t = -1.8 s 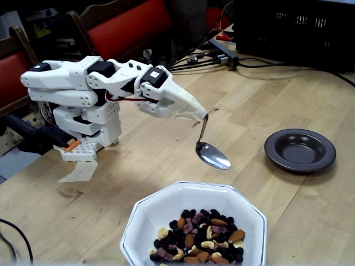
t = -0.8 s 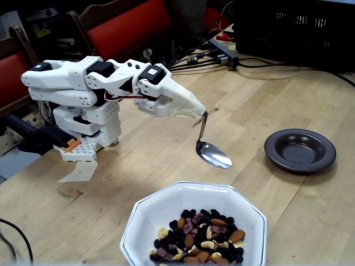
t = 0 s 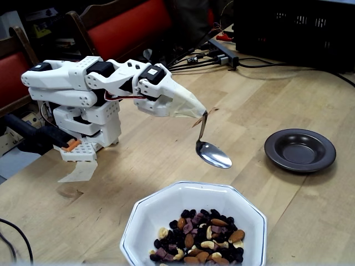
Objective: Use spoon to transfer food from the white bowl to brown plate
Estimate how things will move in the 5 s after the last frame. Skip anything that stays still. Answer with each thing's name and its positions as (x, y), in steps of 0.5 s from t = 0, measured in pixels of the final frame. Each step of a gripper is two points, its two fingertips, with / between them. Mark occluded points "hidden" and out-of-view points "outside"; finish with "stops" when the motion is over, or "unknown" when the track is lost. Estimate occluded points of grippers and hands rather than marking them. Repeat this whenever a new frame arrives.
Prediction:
bent metal spoon: (210, 147) (210, 147) (210, 147) (210, 147) (208, 143) (202, 139) (192, 144) (183, 150) (175, 177) (170, 200) (174, 208)
white taped gripper: (206, 111)/(201, 116) (206, 111)/(201, 116) (206, 111)/(201, 116) (206, 111)/(201, 116) (204, 107)/(199, 112) (199, 101)/(193, 107) (192, 106)/(186, 110) (185, 110)/(179, 114) (180, 144)/(175, 146) (178, 172)/(173, 174) (181, 179)/(176, 182)

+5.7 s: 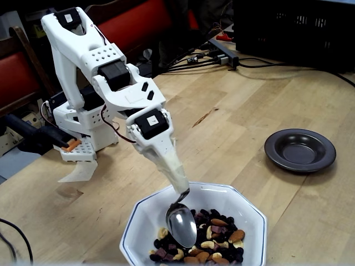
bent metal spoon: (181, 220) (181, 222) (191, 231) (188, 228) (185, 226) (182, 223) (183, 223) (186, 223) (189, 223) (189, 223) (193, 202)
pale cashew piece: (194, 248) (194, 249) (199, 252) (198, 249) (195, 246) (192, 243) (193, 243) (196, 242) (200, 242) (200, 242) (206, 221)
white taped gripper: (185, 190)/(180, 192) (187, 192)/(181, 194) (200, 201)/(194, 203) (190, 195)/(185, 197) (182, 189)/(176, 192) (179, 186)/(174, 190) (180, 185)/(174, 189) (182, 184)/(176, 188) (184, 183)/(179, 187) (184, 183)/(179, 187) (183, 158)/(177, 163)

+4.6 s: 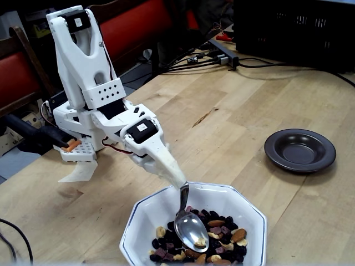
bent metal spoon: (189, 223) (194, 197) (196, 185) (199, 173) (207, 160) (218, 147) (230, 132) (241, 114) (254, 113) (259, 101) (264, 95)
pale cashew piece: (200, 242) (207, 216) (208, 203) (208, 190) (215, 176) (227, 161) (238, 145) (250, 127) (262, 126) (268, 112) (274, 107)
white taped gripper: (184, 183)/(179, 187) (183, 151)/(177, 157) (186, 140)/(180, 146) (189, 129)/(183, 135) (199, 118)/(193, 124) (212, 107)/(206, 113) (223, 93)/(218, 100) (232, 75)/(227, 81) (248, 74)/(243, 80) (255, 64)/(250, 70) (260, 59)/(256, 65)

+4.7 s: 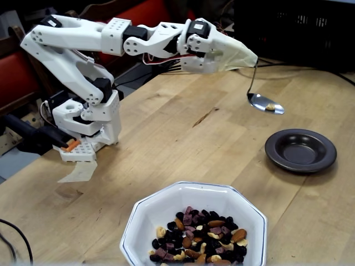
bent metal spoon: (262, 96) (266, 95) (269, 93) (272, 100) (269, 103) (268, 102) (269, 116) (256, 123) (225, 111) (201, 104) (187, 111)
pale cashew piece: (270, 107) (277, 106) (283, 106) (287, 114) (287, 117) (303, 151) (307, 160) stops
white taped gripper: (257, 59)/(253, 65) (262, 58)/(257, 65) (266, 57)/(262, 64) (271, 65)/(267, 71) (272, 70)/(267, 76) (272, 69)/(267, 75) (271, 81)/(267, 87) (257, 85)/(252, 91) (222, 68)/(216, 74) (194, 59)/(188, 66) (180, 67)/(174, 73)

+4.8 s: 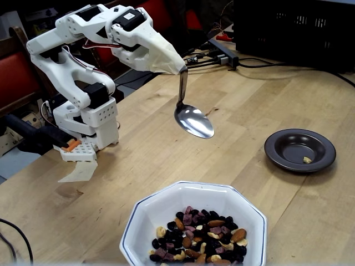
bent metal spoon: (191, 111) (182, 110) (173, 109) (166, 115) (166, 115) (165, 116) (166, 117) (166, 122) (167, 126) (168, 128) (168, 128)
white taped gripper: (184, 67)/(177, 73) (176, 67)/(169, 73) (167, 67)/(161, 72) (163, 75)/(157, 79) (163, 76)/(157, 79) (163, 76)/(157, 80) (163, 78)/(157, 82) (163, 82)/(157, 86) (163, 86)/(157, 90) (163, 89)/(157, 93) (163, 89)/(158, 94)

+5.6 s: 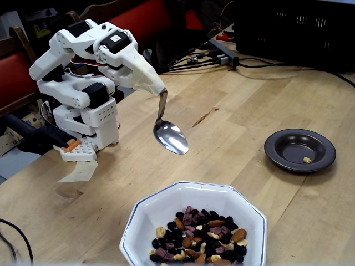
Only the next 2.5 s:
bent metal spoon: (169, 129) (181, 118) stops
white taped gripper: (164, 89)/(159, 94) (176, 80)/(171, 85) (179, 78)/(174, 84) stops

